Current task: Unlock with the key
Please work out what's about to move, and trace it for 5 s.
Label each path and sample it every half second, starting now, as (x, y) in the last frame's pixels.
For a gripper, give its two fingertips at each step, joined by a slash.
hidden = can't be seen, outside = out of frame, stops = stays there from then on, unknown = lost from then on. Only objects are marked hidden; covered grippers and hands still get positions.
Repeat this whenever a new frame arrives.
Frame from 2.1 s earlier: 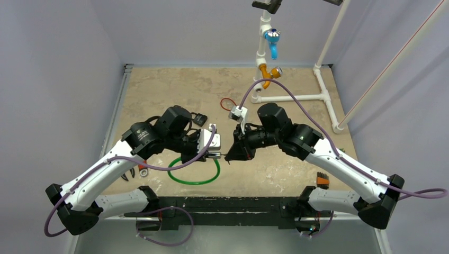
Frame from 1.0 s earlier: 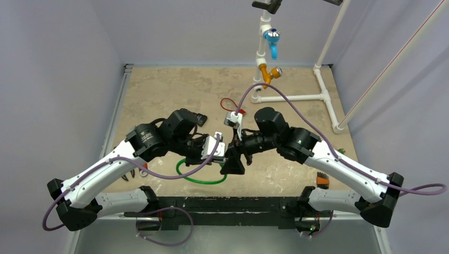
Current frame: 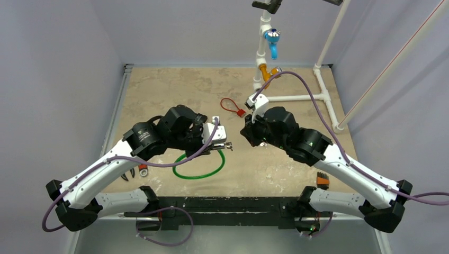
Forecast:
green cable lock: (199, 162) (198, 164) (197, 166) (198, 168) (201, 169) (202, 172) (201, 173) (201, 173) (200, 173) (197, 176) (194, 176)
small silver key on a ring: (229, 146) (227, 145) (225, 144) (224, 142) (226, 150) (227, 154) (227, 153) (227, 154) (227, 156) (224, 158) (224, 154)
robot's left gripper: (209, 149)/(210, 152) (212, 145)/(213, 148) (209, 147)/(210, 150) (206, 150)/(207, 153) (208, 152)/(209, 156) (209, 158)/(209, 161) (209, 158)/(209, 162) (209, 158)/(209, 162) (209, 158)/(209, 162) (206, 162)/(206, 166) (205, 159)/(205, 162)
robot's right gripper: (241, 131)/(242, 130) (235, 132)/(236, 131) (227, 136)/(228, 135) (224, 138)/(225, 137) (243, 135)/(249, 130) (226, 159)/(227, 155) (225, 159)/(227, 155) (227, 153)/(231, 146) (226, 153)/(227, 152) (221, 157)/(221, 156) (220, 153)/(220, 152)

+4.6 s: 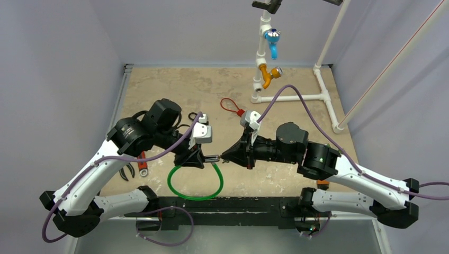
green cable lock: (196, 178) (193, 176) (199, 169) (204, 165) (222, 166) (201, 160) (206, 164) (213, 169) (224, 172) (223, 172) (221, 169)
small silver key on a ring: (223, 159) (224, 153) (225, 148) (225, 145) (223, 148) (234, 145) (234, 146) (231, 150) stops
robot's left gripper: (205, 162)/(205, 166) (205, 156)/(206, 160) (208, 152)/(208, 155) (209, 149)/(209, 153) (212, 155)/(212, 159) (216, 145)/(217, 150) (217, 147)/(217, 151) (223, 143)/(223, 155) (222, 151)/(221, 164) (221, 156)/(220, 159) (217, 152)/(217, 157)
robot's right gripper: (220, 157)/(220, 156) (221, 151)/(221, 150) (220, 146)/(220, 145) (221, 142)/(221, 141) (214, 144)/(215, 143) (216, 161)/(221, 147) (222, 157)/(223, 154) (221, 160)/(222, 157) (221, 161)/(223, 158) (221, 162)/(223, 158) (234, 155)/(240, 142)

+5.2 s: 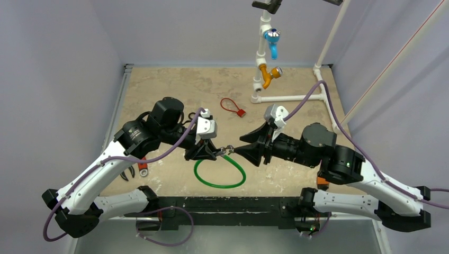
green cable lock: (220, 168) (218, 171) (218, 172) (216, 174) (210, 178) (211, 176) (212, 175) (211, 174) hidden hidden hidden
small silver key on a ring: (229, 149) (228, 150) (228, 152) (225, 154) (220, 161) (223, 161) (224, 160) (223, 160) hidden hidden hidden
robot's left gripper: (217, 153)/(217, 157) (216, 155)/(216, 159) (216, 156)/(215, 160) (215, 157)/(215, 161) (211, 163)/(210, 167) (212, 160)/(212, 165) (213, 160)/(212, 164) (213, 159)/(212, 164) (207, 160)/(206, 164) (204, 152)/(204, 157) (204, 139)/(203, 143)
robot's right gripper: (233, 148)/(238, 138) (229, 149)/(231, 144) (227, 152)/(231, 142) (226, 150)/(227, 148) (220, 160)/(220, 157) (227, 165)/(230, 149) (228, 156)/(231, 147) (222, 155)/(223, 154) (216, 157)/(216, 156) (214, 152)/(215, 151) (216, 144)/(216, 143)

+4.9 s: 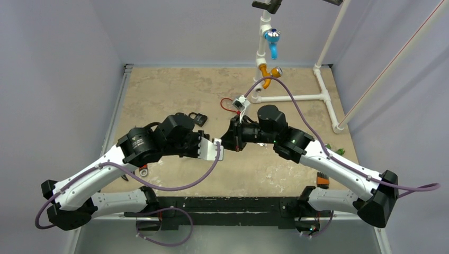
green cable lock: hidden (200, 135) (208, 132) (212, 135) (214, 142) (214, 142) (215, 142) (213, 156) (213, 158) stops
small silver key on a ring: hidden (220, 143) (222, 141) (221, 139) (225, 140) (220, 129) (210, 113) (213, 128) stops
robot's left gripper: (203, 140)/(202, 145) (206, 132)/(206, 137) (214, 129)/(214, 134) (210, 129)/(210, 134) (214, 135)/(214, 140) (213, 130)/(213, 135) (200, 117)/(202, 121) (198, 133)/(200, 136) (193, 128)/(199, 134) (176, 103)/(193, 114) (160, 124)/(178, 130)
robot's right gripper: (215, 145)/(215, 145) (217, 139)/(218, 139) (229, 125)/(235, 123) (245, 137)/(254, 125) (230, 149)/(236, 132) (226, 142)/(227, 141) (235, 146)/(236, 145) (233, 155)/(242, 152) (239, 142)/(258, 140) (279, 117)/(300, 123) (297, 118)/(317, 127)

